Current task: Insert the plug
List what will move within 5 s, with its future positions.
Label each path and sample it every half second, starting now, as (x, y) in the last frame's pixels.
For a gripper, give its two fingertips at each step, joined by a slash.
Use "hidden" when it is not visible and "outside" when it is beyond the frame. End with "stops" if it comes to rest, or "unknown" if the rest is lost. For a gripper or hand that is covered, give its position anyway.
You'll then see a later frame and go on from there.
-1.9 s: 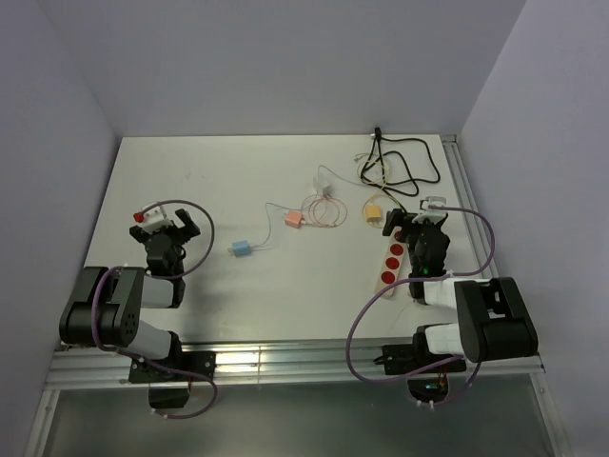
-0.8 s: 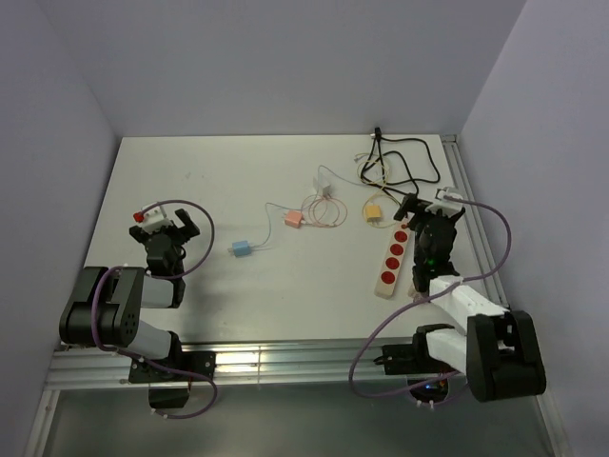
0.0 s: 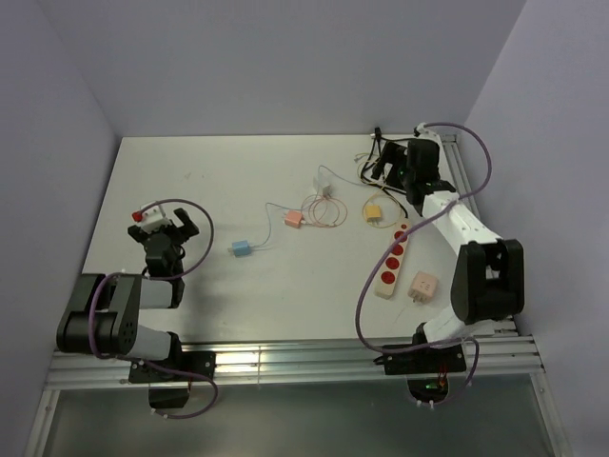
yellow charger plug: (373, 213) (373, 213) (372, 213) (370, 213) (356, 205) (333, 226) (328, 230) (321, 235) (316, 253) (315, 257) (310, 227)
robot's left gripper: (154, 222)/(184, 211) (148, 206)/(172, 185) (170, 197)/(194, 184) (225, 213)/(236, 213) (280, 227)/(294, 232) (310, 228)/(326, 235) (329, 232)/(331, 233) (316, 235)/(319, 238) (313, 254)/(314, 259) (313, 259)/(312, 265) (311, 240)/(318, 255)
robot's right gripper: (374, 169)/(401, 178) (360, 197)/(385, 201) (365, 209)/(382, 210) (362, 208)/(375, 210) (350, 187)/(361, 192) (329, 214)/(338, 222) (329, 219)/(339, 227) (333, 238)/(345, 235) (328, 253)/(332, 249) (323, 260)/(326, 253) (314, 243)/(318, 239)

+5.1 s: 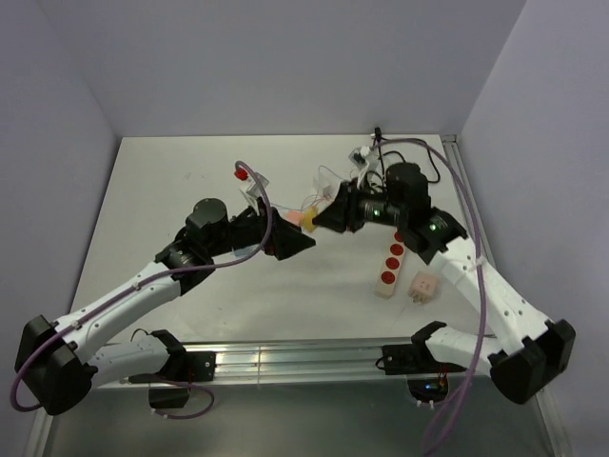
yellow charger plug: (309, 219) hidden (392, 204) (401, 227) (401, 230) (400, 232) (399, 232) (398, 231) hidden (402, 232) (402, 235)
robot's left gripper: (300, 230)/(314, 241) (264, 230)/(281, 239) (272, 244)/(289, 252) (276, 243)/(291, 251) (278, 244)/(294, 252) (280, 246)/(295, 253) (280, 246)/(295, 253) (280, 246)/(295, 253) (280, 247)/(295, 254) (279, 247)/(294, 255) (279, 252)/(293, 261)
robot's right gripper: (314, 218)/(320, 216) (374, 149)/(384, 152) (392, 199)/(401, 202) (401, 222)/(409, 227) (400, 222)/(408, 227) (401, 226)/(409, 230) (398, 226)/(407, 230) (397, 228)/(406, 232) (396, 234)/(405, 237) (404, 229)/(413, 232) (401, 231)/(410, 235)

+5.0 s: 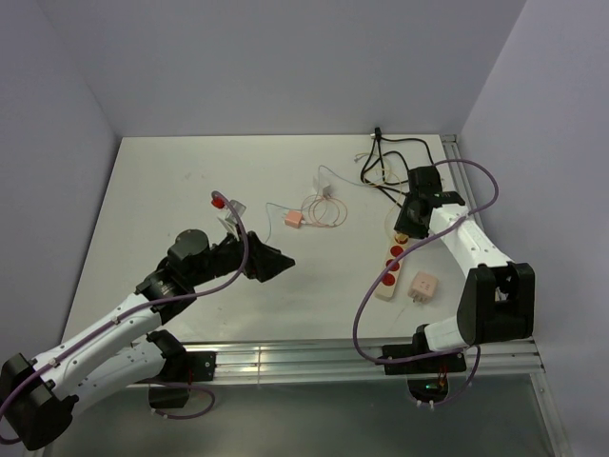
white adapter plug: (322, 188) (322, 188) (322, 188) (322, 188) (322, 188) (322, 188) (322, 188) (322, 187) (322, 186) (339, 184) (360, 203)
robot's left gripper: (279, 252)/(293, 260) (282, 258)/(295, 266) (283, 259)/(296, 269) (285, 261)/(297, 270) (285, 261)/(296, 270) (284, 260)/(296, 268) (274, 243)/(291, 248) (269, 245)/(287, 248) (264, 246)/(283, 249) (264, 246)/(283, 250) (267, 254)/(281, 258)
robot's right gripper: (401, 231)/(410, 235) (401, 232)/(410, 235) (399, 232)/(408, 236) (399, 231)/(407, 234) (398, 236)/(407, 239) (390, 229)/(413, 238) (338, 197)/(358, 200) (328, 190)/(345, 189) (316, 177)/(330, 176) (327, 179)/(334, 178) (358, 187)/(367, 188)

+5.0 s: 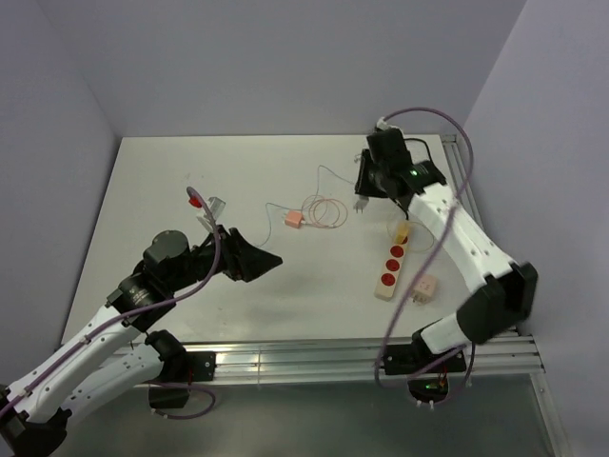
white adapter plug: (362, 201) (336, 242) (318, 256) (309, 255) (299, 243) (295, 245) (299, 254) (301, 259) (302, 261) (303, 263) (304, 266)
robot's left gripper: (267, 254)/(281, 258) (292, 259)/(296, 267) (299, 255)/(299, 267) (309, 264)/(309, 269) (296, 248)/(301, 253) (292, 250)/(297, 258) (295, 258)/(301, 267) (295, 263)/(301, 271) (295, 264)/(301, 273) (295, 266)/(301, 275) (296, 270)/(302, 280)
robot's right gripper: (358, 187)/(367, 188) (338, 246)/(342, 247) (327, 245)/(329, 245) (315, 247)/(316, 247) (324, 233)/(336, 233) (302, 238)/(328, 240) (282, 241)/(310, 238) (289, 253)/(317, 247) (284, 258)/(310, 251) (287, 259)/(312, 253) (291, 263)/(315, 259)

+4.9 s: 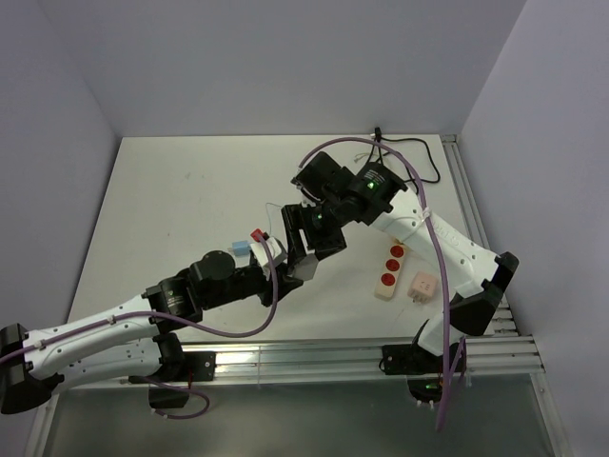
white adapter plug: (304, 267) (304, 265) (304, 266) (305, 267) (307, 270) (307, 270) (308, 272) (309, 272) (309, 272) (324, 270) (385, 251)
robot's left gripper: (296, 270)/(302, 280) (295, 268)/(301, 277) (295, 268)/(301, 277) (296, 272)/(302, 281) (297, 273)/(303, 283) (297, 273)/(303, 283) (298, 275)/(303, 285) (298, 276)/(303, 285) (295, 275)/(301, 284) (260, 248)/(290, 269) (243, 245)/(272, 258)
robot's right gripper: (290, 263)/(315, 259) (291, 264)/(319, 258) (292, 266)/(316, 261) (294, 275)/(317, 270) (294, 276)/(318, 272) (295, 276)/(319, 272) (296, 274)/(320, 269) (296, 273)/(319, 268) (295, 273)/(316, 269) (317, 267)/(338, 264) (378, 247)/(399, 252)

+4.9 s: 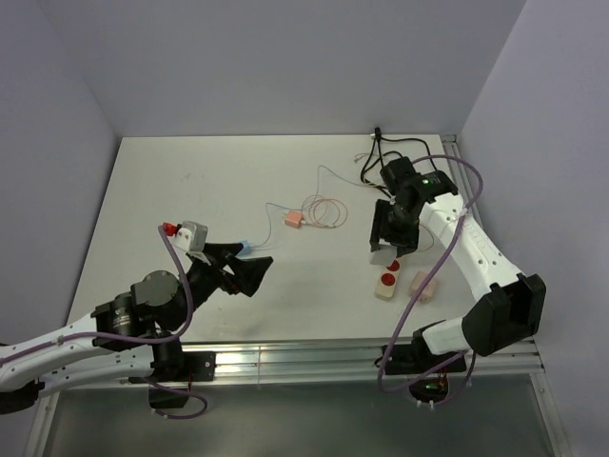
white adapter plug: (383, 253) (395, 237) (402, 229) (397, 239) (395, 256) stops
robot's left gripper: (242, 245)/(271, 257) (253, 249)/(280, 264) (248, 248)/(273, 264) (248, 248)/(273, 265) (246, 249)/(271, 267) (247, 250)/(272, 268) (247, 250)/(271, 268) stops
robot's right gripper: (374, 250)/(395, 255) (394, 236)/(414, 242) (393, 225)/(412, 230) (387, 235)/(406, 241) (388, 255)/(408, 260) (391, 252)/(411, 258) (391, 253)/(410, 260) (391, 254)/(410, 261) (390, 257)/(409, 263) stops

